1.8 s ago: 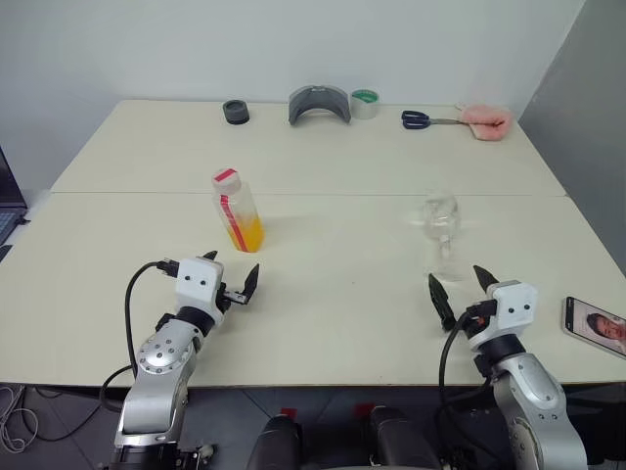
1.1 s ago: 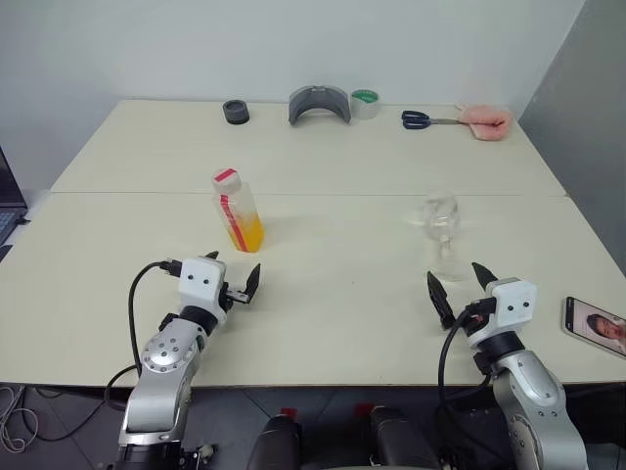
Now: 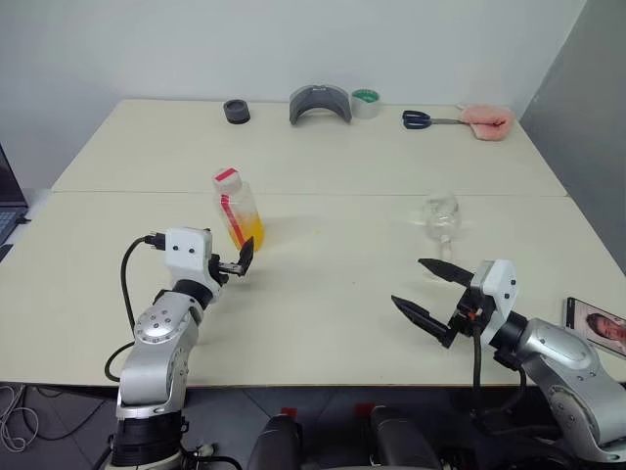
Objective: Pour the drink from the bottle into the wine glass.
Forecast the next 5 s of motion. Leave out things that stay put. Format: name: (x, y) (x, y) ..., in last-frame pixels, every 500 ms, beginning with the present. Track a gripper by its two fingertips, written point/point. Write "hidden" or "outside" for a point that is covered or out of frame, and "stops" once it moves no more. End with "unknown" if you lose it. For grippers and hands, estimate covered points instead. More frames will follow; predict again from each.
clear bottle of orange drink: (239, 213) (239, 213) (239, 213) (239, 213) (239, 213) (239, 213) (244, 214) (262, 222) (303, 234) (336, 246) (350, 248)
bottle cap with red stripe: (226, 180) (226, 180) (226, 180) (226, 180) (226, 180) (226, 180) (235, 181) (251, 188) (298, 200) (338, 213) (354, 215)
left gripper: (208, 229)/(252, 236) (210, 211)/(255, 218) (214, 200)/(258, 207) (223, 194)/(267, 201) (228, 190)/(271, 196) (226, 187)/(268, 193) (232, 188)/(261, 192) (250, 194)/(281, 200) (302, 204)/(326, 216) (347, 220)/(363, 238) (367, 227)/(378, 245)
right gripper: (391, 296)/(418, 259) (380, 307)/(401, 265) (373, 296)/(393, 255) (370, 294)/(391, 253) (368, 294)/(389, 253) (367, 296)/(388, 254) (368, 294)/(389, 252) (373, 276)/(397, 236) (379, 258)/(409, 224) (357, 223)/(390, 192) (330, 226)/(363, 194)

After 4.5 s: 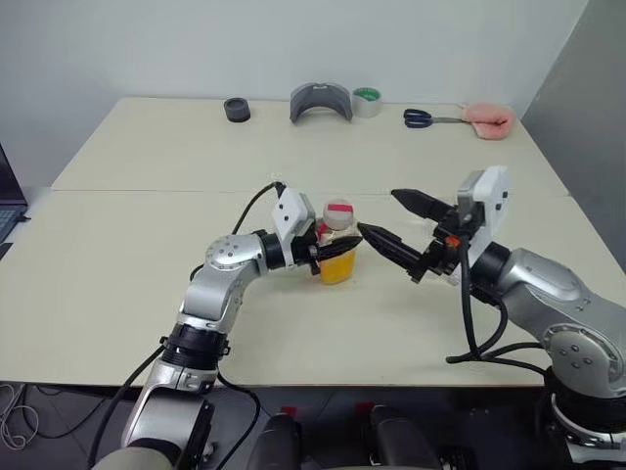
clear bottle of orange drink: (336, 246) (350, 248) (351, 248) (350, 247) (353, 248) (354, 245) (355, 243) (356, 241) (357, 240) stops
bottle cap with red stripe: (338, 213) (354, 215) (355, 215) (355, 213) (356, 217) (358, 214) (359, 212) (360, 210) (361, 208) stops
left gripper: (347, 220)/(363, 238) (367, 227)/(378, 245) (367, 227)/(378, 245) (367, 227)/(377, 245) (369, 229)/(379, 248) (371, 226)/(382, 244) (372, 224)/(383, 242) (374, 222)/(385, 240) (375, 221)/(386, 239) stops
right gripper: (357, 223)/(390, 192) (330, 226)/(363, 194) (326, 219)/(361, 188) (333, 211)/(350, 193) (340, 231)/(346, 201) (347, 242)/(366, 202) (342, 230)/(365, 194) (337, 219)/(364, 187) (337, 212)/(361, 185) (349, 223)/(373, 187) (360, 234)/(385, 190)

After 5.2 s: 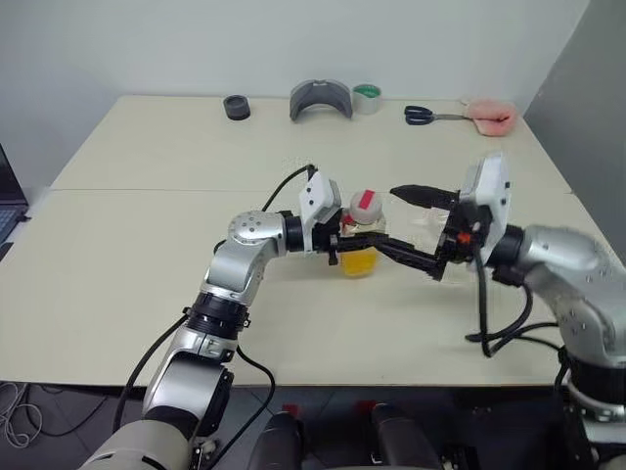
right gripper: (365, 238)/(389, 191) (354, 225)/(378, 187) (349, 223)/(364, 190) (345, 221)/(351, 194) (347, 217)/(359, 187) (349, 213)/(371, 179) (352, 210)/(382, 171) (361, 214)/(390, 177) (370, 218)/(399, 181) (374, 225)/(401, 187) (364, 222)/(391, 182)

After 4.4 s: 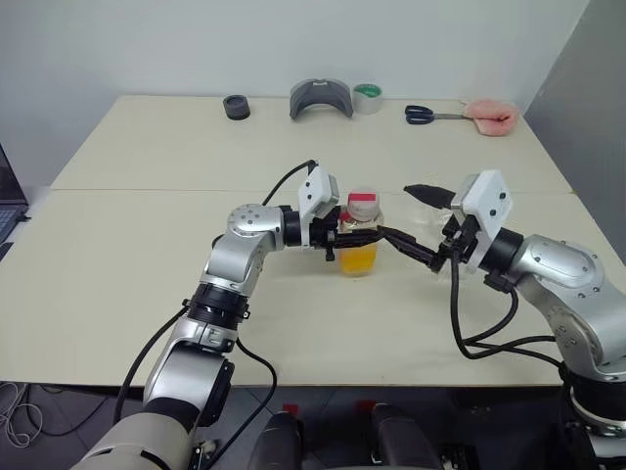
right gripper: (377, 226)/(403, 188) (366, 222)/(393, 183) (355, 218)/(383, 178) (346, 217)/(374, 176) (349, 216)/(378, 176) (352, 214)/(381, 176) (354, 213)/(384, 177) (353, 217)/(381, 181) (352, 217)/(379, 180) (351, 216)/(378, 180) (352, 211)/(378, 177)

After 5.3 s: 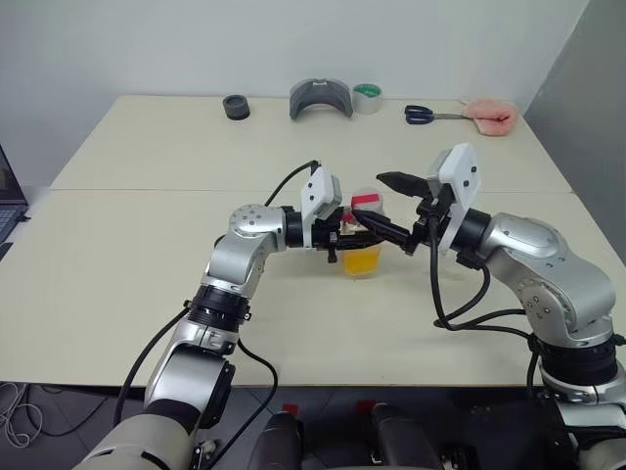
clear bottle of orange drink: (364, 236) (361, 235) (350, 228) (339, 221) (256, 197) (205, 193) (201, 194) (200, 195) (199, 196) (195, 197) (194, 198)
bottle cap with red stripe: (367, 204) (376, 205) (446, 240) (516, 274) hidden hidden (516, 287) hidden (515, 287) stops
left gripper: (380, 217)/(390, 236) (378, 216)/(388, 234) (363, 207)/(377, 224) (349, 198)/(366, 214) (248, 173)/(274, 180) (190, 167)/(218, 170) (188, 195)/(228, 200) (189, 229)/(234, 235) (262, 245)/(293, 267) (309, 268)/(321, 306) (313, 276)/(320, 316)
right gripper: (351, 211)/(376, 176) (359, 207)/(374, 186) (421, 228)/(434, 219) (483, 249)/(494, 251) (380, 240)/(400, 216) (293, 235)/(318, 191) (296, 241)/(320, 198) (322, 241)/(348, 204) (423, 214)/(435, 201) (454, 224)/(460, 219) (436, 239)/(442, 234)

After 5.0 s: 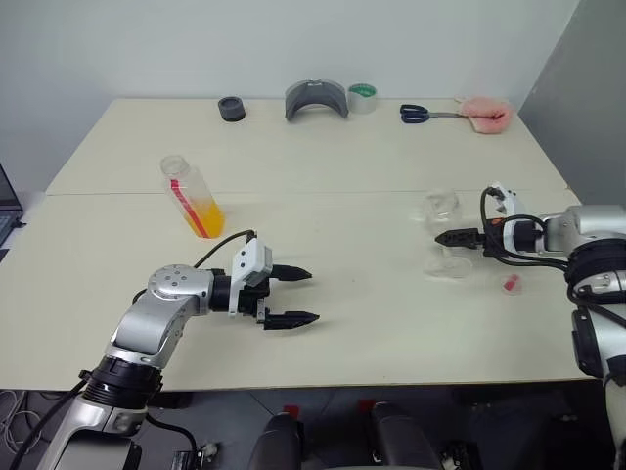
clear bottle of orange drink: (194, 198) (194, 198) (194, 198) (205, 195) (210, 195) (189, 203) (181, 205) (185, 204) (183, 204) stops
bottle cap with red stripe: (512, 284) (512, 284) hidden hidden hidden hidden (494, 281) stops
clear wine glass: (444, 232) (442, 232) (422, 191) (431, 196) (437, 230) (414, 218) (370, 196) (373, 207) (358, 200) (332, 196) (321, 209)
left gripper: (313, 276)/(320, 316) (312, 273)/(321, 313) (316, 266)/(325, 306) (321, 266)/(329, 307) (323, 269)/(330, 310) (324, 268)/(331, 310) (293, 253)/(308, 287) (286, 250)/(304, 283) (277, 246)/(298, 277) (263, 236)/(289, 264) (250, 220)/(280, 251)
right gripper: (434, 240)/(440, 235) (428, 244)/(434, 238) (406, 205)/(412, 201) (419, 213)/(425, 210) (429, 248)/(435, 245) (402, 235)/(409, 232) (357, 211)/(364, 208) (357, 221)/(364, 219) (341, 214)/(347, 213) (317, 210)/(323, 211) (307, 221)/(313, 221)

